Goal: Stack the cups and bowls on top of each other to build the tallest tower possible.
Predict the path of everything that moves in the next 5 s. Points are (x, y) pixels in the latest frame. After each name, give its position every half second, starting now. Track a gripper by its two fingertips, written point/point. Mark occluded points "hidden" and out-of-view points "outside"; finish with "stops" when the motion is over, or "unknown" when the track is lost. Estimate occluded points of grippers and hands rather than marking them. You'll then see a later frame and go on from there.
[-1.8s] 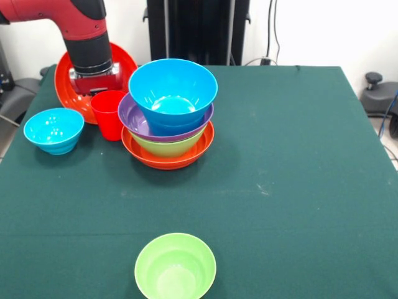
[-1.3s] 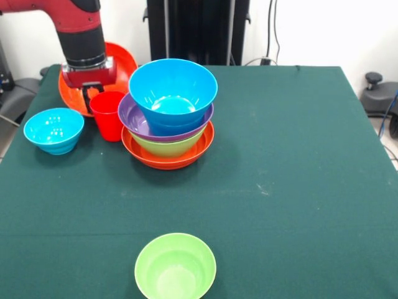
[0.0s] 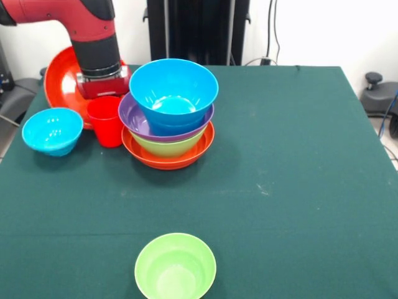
wide orange bowl: (86, 88) (89, 89) (88, 88) (86, 86) (86, 90) (88, 92) (79, 93) (64, 94) (61, 90) (66, 90) (66, 90)
small light blue bowl: (53, 131) (56, 140) (60, 138) (60, 136) (60, 136) (60, 136) (60, 137) stops
shallow purple bowl: (166, 114) (166, 115) (166, 115) (166, 115) (166, 115) (166, 115) (168, 117) (172, 119) stops
robot gripper: (99, 122)/(118, 120) (105, 124)/(114, 122) (101, 122)/(116, 121) (87, 115)/(116, 113) (81, 106)/(110, 104) (82, 102)/(111, 99) (96, 111)/(124, 108) (113, 124)/(140, 121) (116, 121)/(134, 120) (101, 115)/(130, 112) (88, 102)/(117, 99)

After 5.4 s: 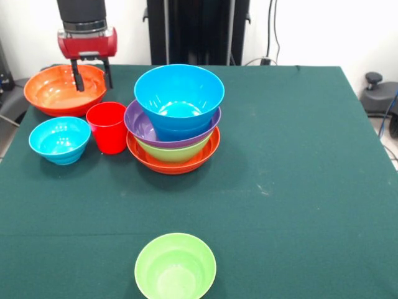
wide orange bowl: (66, 90) (66, 90) (72, 87) (90, 85) (88, 85) (71, 93) (68, 95) (68, 95) (66, 94) (62, 92) (62, 91)
robot gripper: (81, 91)/(110, 88) (82, 91)/(111, 88) (101, 108)/(127, 105) (113, 111)/(121, 109) (108, 113)/(129, 110) (96, 104)/(123, 100) (83, 91)/(112, 89) (89, 92)/(117, 91) (99, 105)/(127, 103) (99, 118)/(127, 116) (93, 103)/(122, 101)

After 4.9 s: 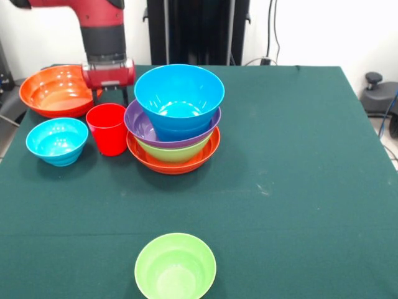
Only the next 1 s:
robot gripper: (98, 113)/(127, 111) (74, 62)/(103, 62) (81, 47)/(110, 47)

